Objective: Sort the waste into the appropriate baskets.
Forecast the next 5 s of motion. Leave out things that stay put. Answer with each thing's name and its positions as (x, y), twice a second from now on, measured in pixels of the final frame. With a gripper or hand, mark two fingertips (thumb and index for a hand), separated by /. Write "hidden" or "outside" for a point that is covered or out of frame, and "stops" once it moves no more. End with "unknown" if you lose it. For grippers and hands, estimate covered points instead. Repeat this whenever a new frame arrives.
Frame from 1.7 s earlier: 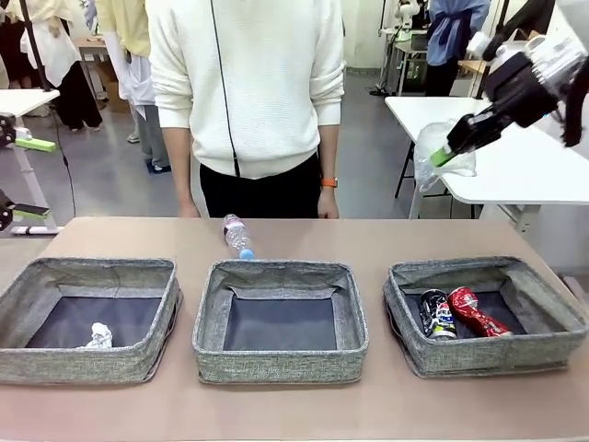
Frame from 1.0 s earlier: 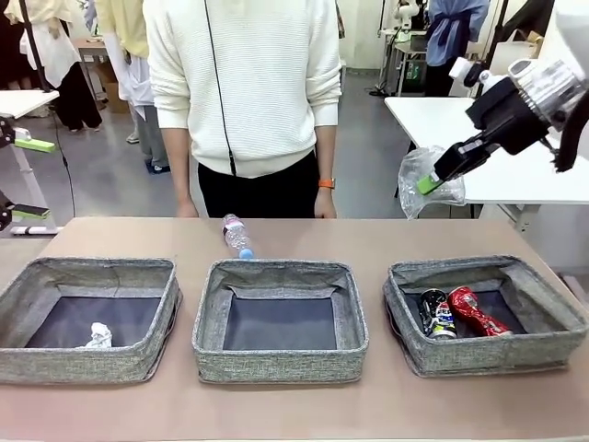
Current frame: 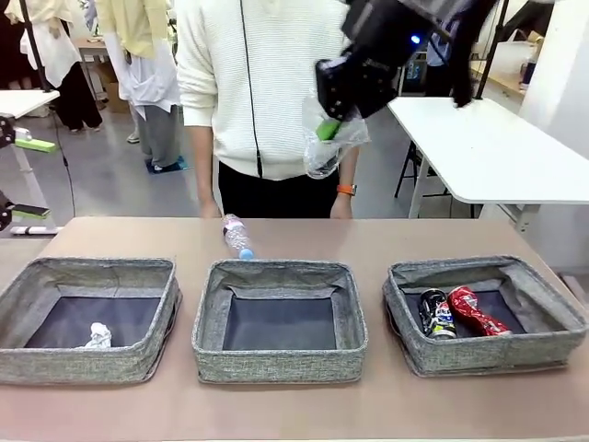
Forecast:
clear plastic bag: (332, 136) (295, 107) (276, 81) (278, 80) (278, 80) (278, 80) (278, 80) (280, 140) (282, 215) (283, 274) (283, 274)
hand on the left: (221, 223)/(213, 234) (231, 222)/(222, 233) stops
hand on the right: (331, 225)/(338, 236) (338, 225)/(344, 237) (340, 225)/(345, 238) (341, 226)/(346, 238) (341, 225)/(346, 238) (331, 219)/(337, 233) (295, 199)/(301, 221) (289, 196)/(294, 219) (289, 196)/(294, 220) (291, 196)/(295, 220) (295, 196)/(299, 220)
robot's right gripper: (324, 138)/(324, 138) (280, 110)/(279, 110) (270, 74)/(269, 74) (266, 81)/(265, 81) (266, 81)/(265, 81) (266, 81)/(265, 81) (266, 81)/(265, 81) (266, 81)/(265, 81) (266, 112)/(265, 112) (278, 294)/(277, 295) (277, 271)/(275, 271)

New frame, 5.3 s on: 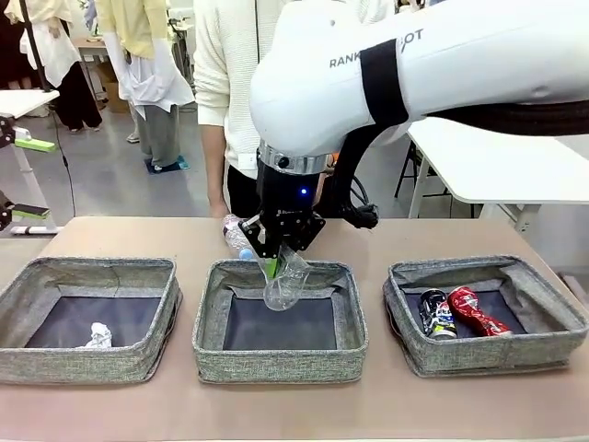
clear plastic bag: (283, 278) (235, 307) (247, 303) (254, 301) stops
hand on the left: (229, 222)/(222, 233) (229, 222)/(222, 233) (222, 223)/(214, 234) (214, 223)/(206, 234) (210, 223)/(202, 234) (215, 223)/(206, 234) (225, 221)/(217, 232) (242, 205)/(244, 213) (254, 181)/(243, 201) (256, 177)/(240, 201) (257, 177)/(239, 203)
hand on the right: (296, 196)/(300, 220) (298, 197)/(302, 220) (304, 206)/(308, 220) (314, 216)/(319, 226) (323, 224)/(329, 235) (323, 224)/(330, 235) (333, 224)/(339, 236) (339, 225)/(345, 237) stops
robot's left gripper: (53, 151)/(48, 210) (53, 151)/(48, 210) (53, 151)/(48, 210) (53, 151)/(47, 210) (53, 151)/(47, 210) (53, 151)/(47, 210) (53, 151)/(47, 210) (53, 151)/(47, 210) (53, 151)/(47, 210) (53, 151)/(47, 210) (69, 152)/(58, 208)
robot's right gripper: (296, 266)/(255, 272) (299, 264)/(249, 270) (285, 257)/(233, 254) (306, 190)/(286, 144) (427, 213)/(422, 165) (443, 219)/(439, 172) stops

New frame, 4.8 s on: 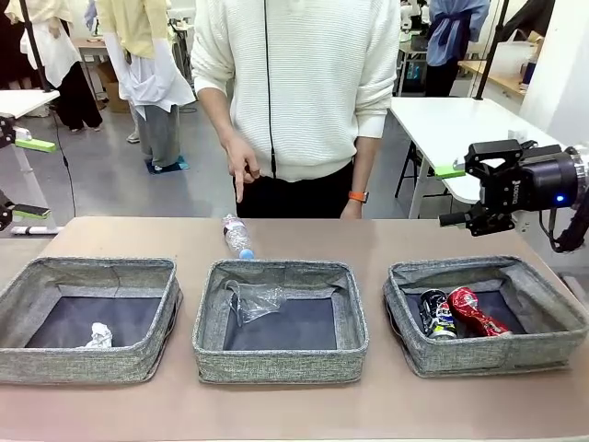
plastic bottle with blue cap: (237, 237) (237, 237) (237, 237) (237, 237) (237, 237) (237, 237) (237, 237) (237, 237) (238, 236) (238, 235) (249, 226)
robot's left gripper: (53, 152)/(47, 210) (188, 142)/(153, 178) (259, 181)/(217, 192) (259, 181)/(217, 192) (258, 191)/(216, 197) (234, 218)/(195, 227) (253, 223)/(219, 233) (252, 230)/(218, 239) (242, 235)/(232, 238) stops

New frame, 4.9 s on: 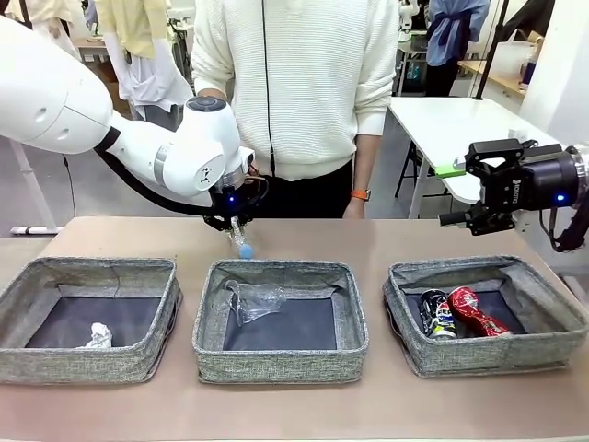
plastic bottle with blue cap: (238, 234) (294, 192) (265, 156) (241, 157) (248, 120) (264, 85) (282, 52) (287, 53) (292, 48) stops
hand on the left: (257, 178)/(240, 203) (236, 203)/(226, 214) (214, 218)/(206, 228) (203, 223)/(194, 234) (201, 224)/(192, 235) (211, 223)/(202, 234) (224, 223)/(215, 234) (231, 223)/(222, 234) (232, 223)/(223, 234) (245, 218)/(235, 233) (267, 210)/(254, 232)
hand on the right: (342, 224)/(349, 236) (333, 224)/(340, 236) (317, 223)/(324, 234) (310, 223)/(317, 234) (310, 223)/(317, 234) (318, 224)/(326, 235) (328, 225)/(336, 237) (336, 226)/(342, 239) stops
robot's left gripper: (240, 233)/(233, 235) (289, 203)/(282, 207) (287, 145)/(279, 151) (243, 153)/(233, 156) (254, 122)/(242, 125) (284, 42)/(269, 45) (301, 38)/(286, 40) (299, 51)/(284, 54) (305, 44)/(290, 46) stops

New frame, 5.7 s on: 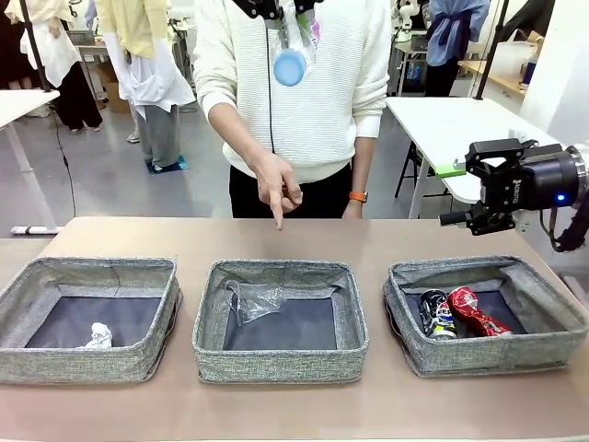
plastic bottle with blue cap: (294, 46) (287, 93) (281, 140) (278, 189) (279, 240) (292, 298) (296, 324) (290, 324) stops
hand on the left: (298, 199)/(280, 230) (298, 199)/(279, 229) (298, 199)/(278, 229) (298, 199)/(278, 229) (298, 200)/(278, 230) (298, 200)/(278, 231) (298, 200)/(278, 231) (270, 205)/(254, 224) (225, 215)/(215, 223) (202, 222)/(194, 233) (208, 223)/(200, 234)
hand on the right: (342, 226)/(348, 238) (342, 226)/(348, 238) (342, 226)/(348, 239) (342, 227)/(348, 239) (342, 227)/(347, 239) (341, 227)/(347, 239) (341, 227)/(347, 239) (333, 226)/(339, 238) (319, 224)/(327, 236) (311, 223)/(319, 235) (310, 224)/(318, 236)
robot's left gripper: (305, 44)/(290, 46) (306, 44)/(291, 47) (300, 77)/(286, 79) (283, 227)/(271, 228) (285, 255)/(273, 255) (296, 253)/(269, 254) (310, 247)/(256, 249) (332, 196)/(279, 212) (186, 84)/(158, 136) (92, 110)/(83, 166) (95, 112)/(84, 168)

